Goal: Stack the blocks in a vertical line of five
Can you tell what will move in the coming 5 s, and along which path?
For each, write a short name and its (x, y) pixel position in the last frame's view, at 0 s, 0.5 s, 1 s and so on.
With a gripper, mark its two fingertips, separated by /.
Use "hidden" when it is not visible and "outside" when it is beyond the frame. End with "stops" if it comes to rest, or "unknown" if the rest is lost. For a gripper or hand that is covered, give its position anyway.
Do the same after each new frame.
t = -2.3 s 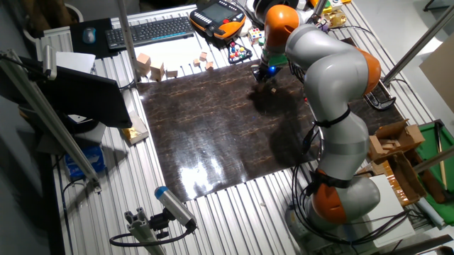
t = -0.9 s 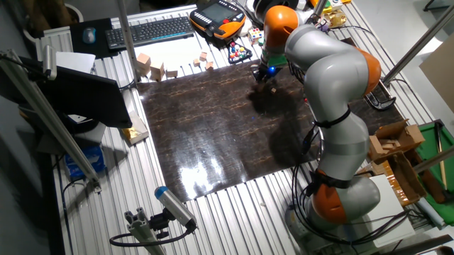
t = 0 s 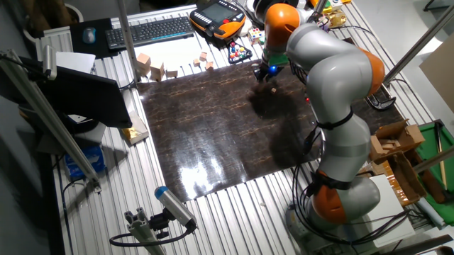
gripper: (259, 81)/(264, 80) (262, 83)/(267, 82) (265, 85)/(270, 83) (267, 86)/(271, 84) (267, 87)/(271, 84) (267, 89)/(273, 84) (267, 89)/(272, 85) stops

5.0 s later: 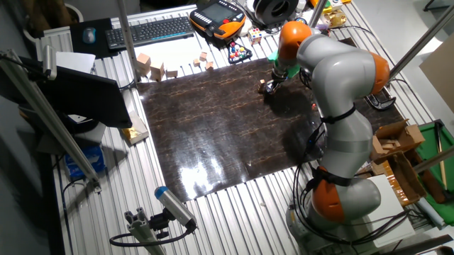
small wooden block: (273, 90) (273, 90) (273, 89) (274, 87) (273, 84) (271, 81) (267, 80) (264, 78) stops
gripper: (268, 91)/(271, 88) (268, 91)/(271, 89) (270, 89)/(272, 87) (270, 88)/(272, 86) (269, 85)/(272, 84) (266, 81)/(269, 80) (263, 79)/(267, 78) (260, 77)/(264, 76) stops

